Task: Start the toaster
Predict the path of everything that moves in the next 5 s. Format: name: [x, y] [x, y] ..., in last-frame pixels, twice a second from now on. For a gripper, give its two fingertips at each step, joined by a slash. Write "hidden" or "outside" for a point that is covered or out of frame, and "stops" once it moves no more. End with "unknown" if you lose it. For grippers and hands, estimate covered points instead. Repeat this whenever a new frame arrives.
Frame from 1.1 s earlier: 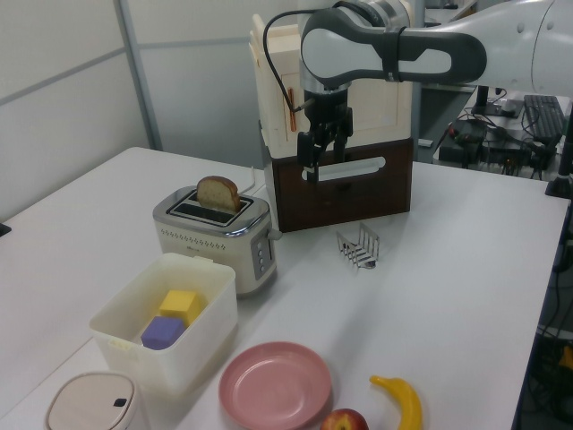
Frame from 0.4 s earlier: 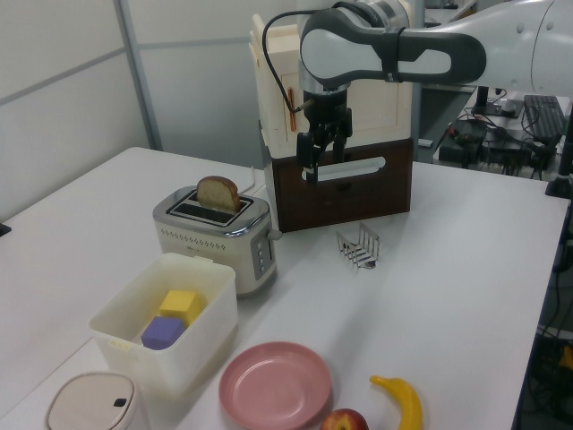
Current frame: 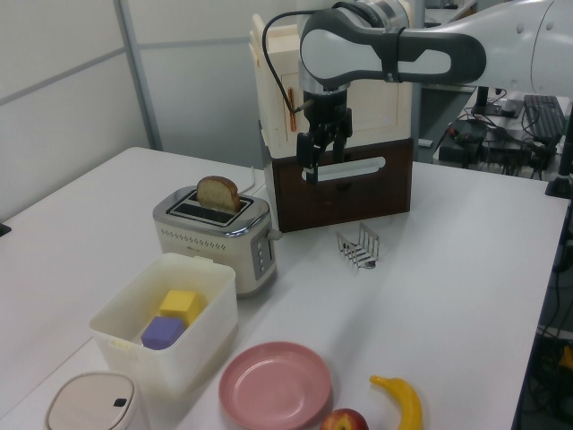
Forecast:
gripper: [338, 162]/[313, 182] [338, 162]/[313, 182] [338, 162]/[314, 182] [338, 162]/[314, 182] [338, 162]/[314, 182] [339, 162]/[314, 181] [341, 161]/[316, 180] [341, 161]/[317, 180] [344, 159]/[319, 178] [339, 169]/[332, 175] [334, 181]/[334, 182]

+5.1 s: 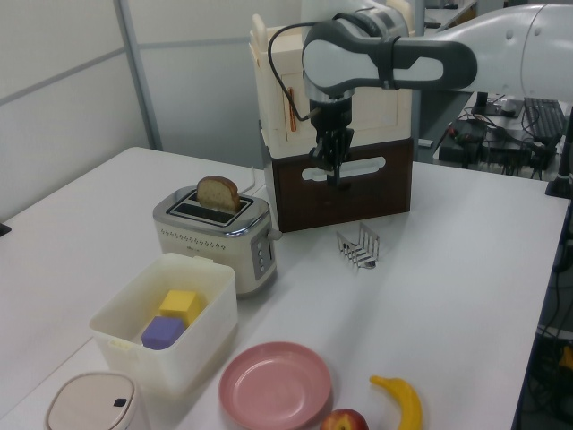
toaster lever: [275, 235] [275, 235] [275, 235] [275, 235] [275, 238] [277, 249] [278, 257] [278, 258] [277, 251] [275, 235] [275, 235]
slice of bread: [218, 198] [218, 198] [218, 198] [218, 198] [219, 200] [221, 212] [223, 217] [223, 218] [222, 212] [218, 198] [218, 198]
gripper: [333, 184]/[333, 184] [305, 196]/[305, 196] [281, 217]/[281, 217] [273, 228]/[273, 228] [274, 235]/[273, 235] [274, 246]/[274, 246] [276, 255]/[276, 255] [276, 256]/[276, 256] [275, 250]/[275, 250] [279, 220]/[277, 222] [294, 186]/[280, 199]

